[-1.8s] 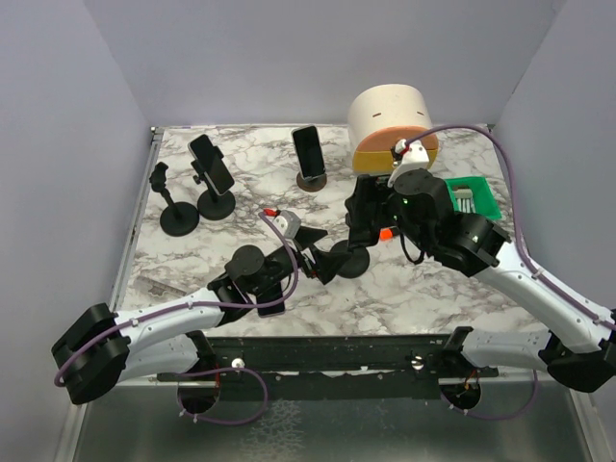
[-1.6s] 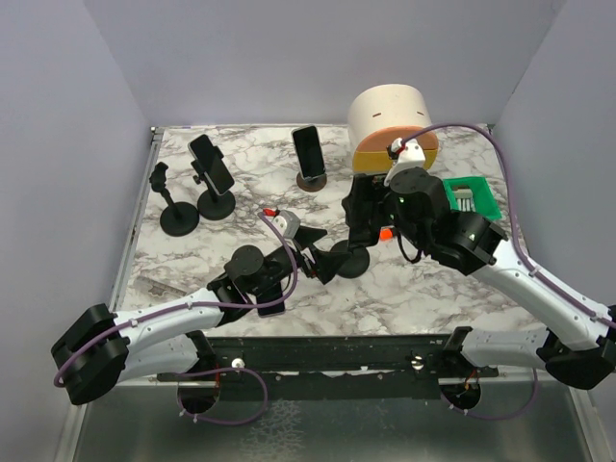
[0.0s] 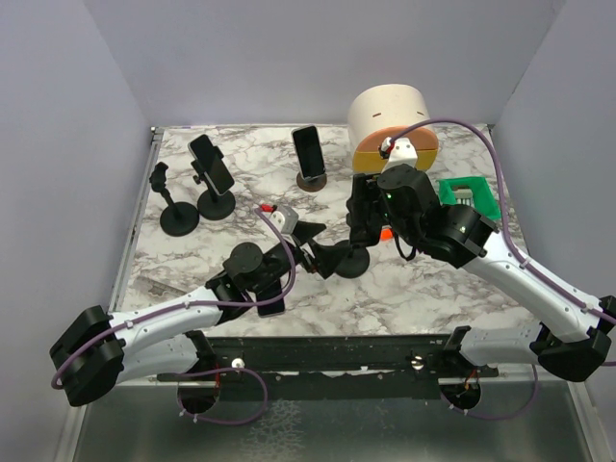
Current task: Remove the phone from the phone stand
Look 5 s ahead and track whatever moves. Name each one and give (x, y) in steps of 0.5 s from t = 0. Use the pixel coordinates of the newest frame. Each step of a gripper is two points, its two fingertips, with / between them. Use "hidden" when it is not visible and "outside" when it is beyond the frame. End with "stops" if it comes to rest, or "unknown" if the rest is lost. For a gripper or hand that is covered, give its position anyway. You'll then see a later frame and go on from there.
robot's left gripper: (327, 226)/(350, 245) (337, 208)/(359, 225) (349, 213)/(357, 219) (349, 215)/(352, 218) (346, 215)/(349, 218) (347, 216)/(349, 218) (345, 214)/(346, 216) (348, 211)/(349, 212) (348, 209)/(351, 213) (325, 199)/(337, 212) (321, 193)/(336, 219)

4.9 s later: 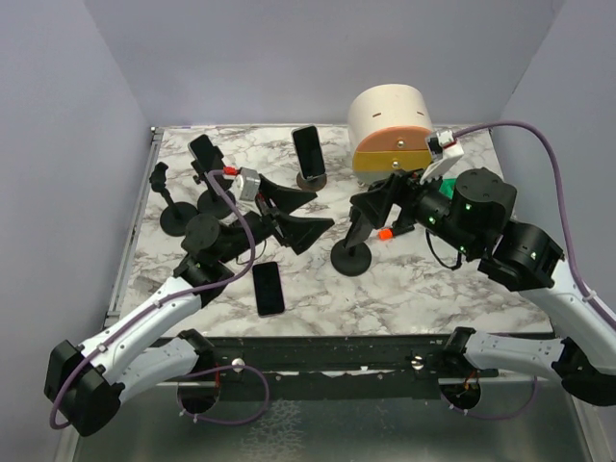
black phone: (362, 220) (350, 204) (346, 199) (345, 198) (343, 198) (330, 195) (305, 221) (301, 266) (306, 272) (305, 278) (303, 282)
robot's left gripper: (317, 193)/(332, 218) (328, 202)/(346, 229) (326, 195)/(339, 209) (334, 202)/(341, 210) (339, 208)/(339, 209) (329, 208)/(329, 208) (301, 234)/(301, 234) (301, 282)/(301, 282) (311, 282)/(311, 282) (311, 286)/(312, 286) (307, 293)/(313, 291)
robot's right gripper: (354, 196)/(380, 189) (341, 178)/(369, 177) (334, 175)/(362, 175) (331, 176)/(359, 176) (330, 176)/(358, 177) (324, 180)/(358, 179) (356, 210)/(385, 198) (367, 223)/(396, 211) (368, 225)/(398, 213) stops

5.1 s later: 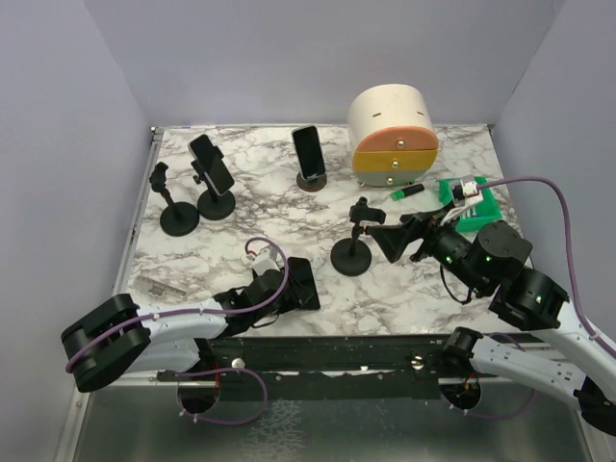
robot's left gripper: (305, 295)/(311, 292) (295, 296)/(304, 293) (277, 294)/(294, 287) (248, 283)/(271, 268) (261, 283)/(284, 272) (268, 280)/(292, 271) (268, 244)/(294, 238) (240, 189)/(273, 192) (207, 196)/(244, 198) (196, 199)/(233, 198) (186, 201)/(223, 198)
robot's right gripper: (371, 226)/(400, 215) (371, 226)/(400, 215) (371, 226)/(400, 215) (369, 227)/(399, 216) (369, 229)/(398, 218) (368, 230)/(397, 220) (377, 221)/(410, 216) (378, 217)/(402, 217) (377, 216)/(390, 215) (381, 217)/(386, 217) (380, 208)/(381, 208)

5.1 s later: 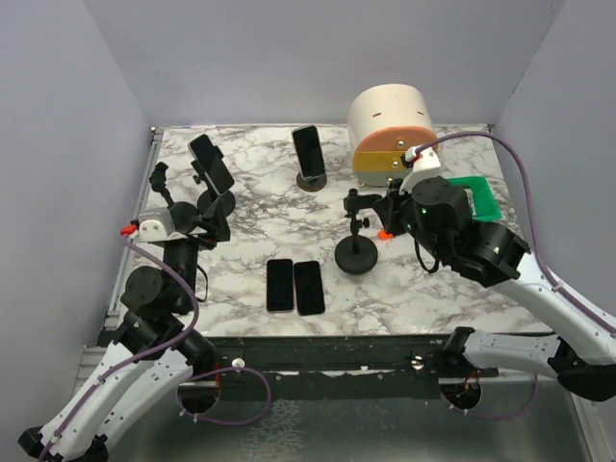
black clamp phone stand: (357, 233) (297, 234) (247, 236) (215, 234) (200, 229) stops
robot's left gripper: (183, 201)/(220, 198) (148, 196)/(186, 188) (127, 194)/(165, 186) (110, 205)/(149, 195) (109, 208)/(147, 198) (116, 208)/(154, 198) (125, 204)/(163, 194) (177, 165)/(218, 156) (173, 133)/(208, 118) (178, 143)/(200, 125) (186, 152)/(205, 137)
robot's right gripper: (377, 202)/(378, 202) (322, 194)/(323, 193) (257, 194)/(258, 193) (217, 195)/(217, 195) (199, 195)/(199, 194) (197, 193)/(198, 192) (182, 196)/(205, 178) (264, 204)/(287, 180) (297, 229)/(320, 207) (306, 250)/(325, 228) (308, 249)/(327, 228)

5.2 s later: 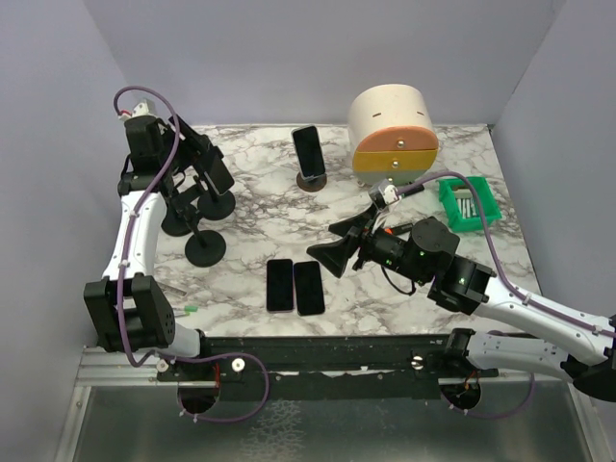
black phone with silver edge: (211, 165) (212, 164) (214, 162) (219, 157) (242, 138) (281, 145) (341, 197) (359, 211) (358, 216) stops
black clamp phone stand: (214, 186) (214, 186) (215, 185) (221, 182) (245, 158) (281, 167) (333, 216) (345, 226) stops
robot's left gripper: (190, 152)/(206, 139) (197, 149)/(208, 141) (201, 145)/(203, 144) (206, 140)/(206, 140) (213, 107)/(213, 107) (270, 120)/(270, 120) (338, 172)/(338, 172) (360, 188)/(360, 188) (358, 199)/(358, 199) (357, 200)/(357, 200) (347, 190)/(359, 196)
robot's right gripper: (308, 248)/(328, 227) (310, 245)/(331, 226) (314, 245)/(335, 226) (321, 244)/(343, 226) (335, 241)/(358, 222) (383, 224)/(413, 206) (384, 239)/(414, 220) (384, 248)/(412, 229) (376, 255)/(403, 238) (369, 257)/(395, 240) (367, 257)/(393, 241)

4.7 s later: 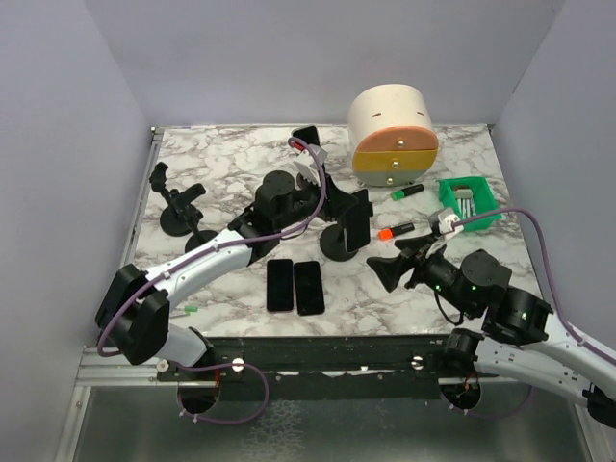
robot's left gripper: (355, 197)/(358, 198) (339, 184)/(356, 193) (311, 172)/(338, 185) (288, 183)/(318, 196) (292, 186)/(321, 200) (294, 187)/(322, 200) stops
robot's right gripper: (368, 257)/(393, 241) (364, 255)/(389, 239) (338, 223)/(370, 209) (357, 190)/(389, 183) (357, 222)/(386, 212) (343, 194)/(374, 184) (337, 195)/(368, 182) (332, 199)/(363, 184) stops

